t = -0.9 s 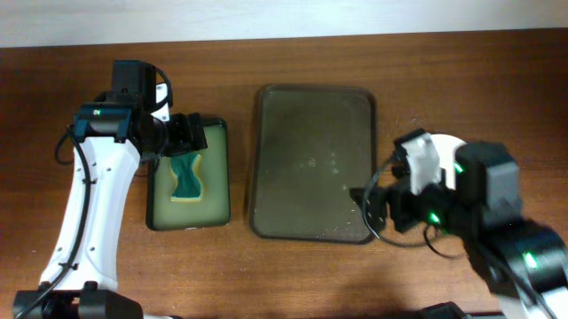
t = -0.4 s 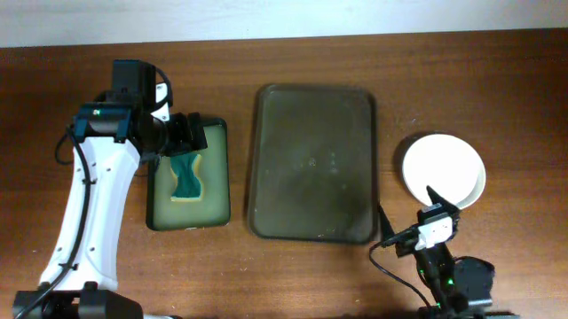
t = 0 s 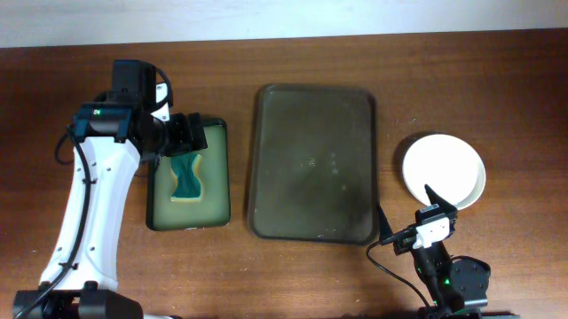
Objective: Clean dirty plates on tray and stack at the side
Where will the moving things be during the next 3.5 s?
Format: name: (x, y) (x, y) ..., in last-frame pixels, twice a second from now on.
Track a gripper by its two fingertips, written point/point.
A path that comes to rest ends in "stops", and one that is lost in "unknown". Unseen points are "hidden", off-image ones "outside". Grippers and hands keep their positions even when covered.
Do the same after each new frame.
robot's left gripper: (158, 150)/(203, 138) (129, 152)/(179, 141) (131, 203)/(176, 192) (132, 209)/(176, 196) stops

